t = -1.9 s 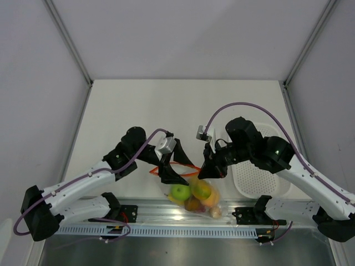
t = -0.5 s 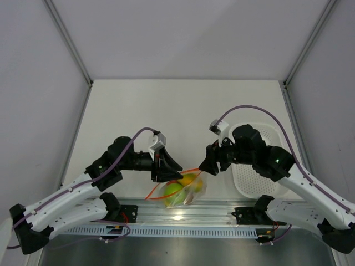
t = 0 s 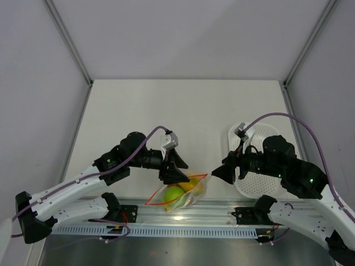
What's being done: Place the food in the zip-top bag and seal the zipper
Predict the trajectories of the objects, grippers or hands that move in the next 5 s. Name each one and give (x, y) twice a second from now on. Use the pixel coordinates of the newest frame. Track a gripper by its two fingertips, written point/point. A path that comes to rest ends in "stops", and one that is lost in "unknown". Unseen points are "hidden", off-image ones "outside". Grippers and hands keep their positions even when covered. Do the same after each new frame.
robot's left gripper: (189, 168)/(190, 179) (190, 167)/(191, 180) (193, 164)/(195, 178) (196, 163)/(198, 182) (194, 170)/(197, 180) (191, 175)/(193, 180) (190, 175)/(191, 180) (190, 176)/(191, 179) (190, 176)/(191, 180) (190, 174)/(191, 181) (199, 162)/(200, 169)
robot's right gripper: (212, 172)/(221, 161) (202, 182)/(208, 174) (197, 178)/(197, 177) (197, 177)/(197, 177) (197, 179)/(200, 174) (199, 182)/(201, 178) (197, 178)/(198, 175) (198, 176)/(200, 172) (197, 174)/(199, 171) (198, 172)/(198, 172) (196, 174)/(196, 174)

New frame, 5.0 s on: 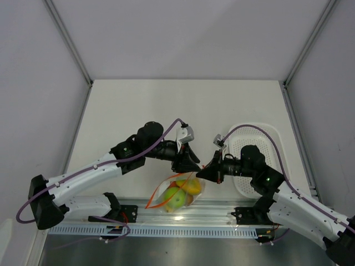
robot's left gripper: (200, 162)/(201, 169) (201, 164)/(202, 170) (203, 168)/(203, 168) (202, 168)/(202, 168) (198, 169)/(198, 169) (194, 171)/(194, 171) (194, 174)/(194, 174) (193, 175)/(193, 175) (193, 176)/(193, 176) (193, 176)/(193, 176) (192, 170)/(192, 170)

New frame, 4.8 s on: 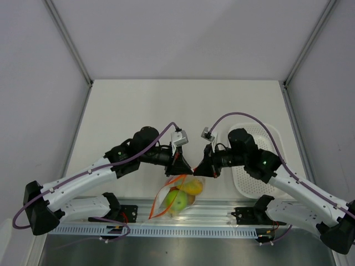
clear zip-top bag of fruit with orange zipper: (178, 194) (179, 187) (177, 188) (175, 189) (176, 186) (179, 181) (182, 175) (183, 172) (182, 164) (177, 150) (178, 147)
robot's left gripper: (193, 172)/(193, 172) (189, 171)/(189, 171) (184, 174)/(184, 174) (184, 175)/(184, 175) (182, 173)/(182, 173) (171, 169)/(171, 169) (159, 170)/(159, 170) (156, 170)/(156, 170) (142, 151)/(158, 161) (136, 150)/(151, 160) (140, 157)/(154, 166)
robot's right gripper: (193, 173)/(193, 173) (197, 162)/(197, 162) (193, 171)/(195, 165) (188, 175)/(188, 173) (189, 170)/(189, 170) (196, 160)/(196, 160) (200, 156)/(200, 156) (205, 153)/(205, 153) (198, 148)/(198, 148) (193, 127)/(193, 127) (191, 126)/(201, 126)

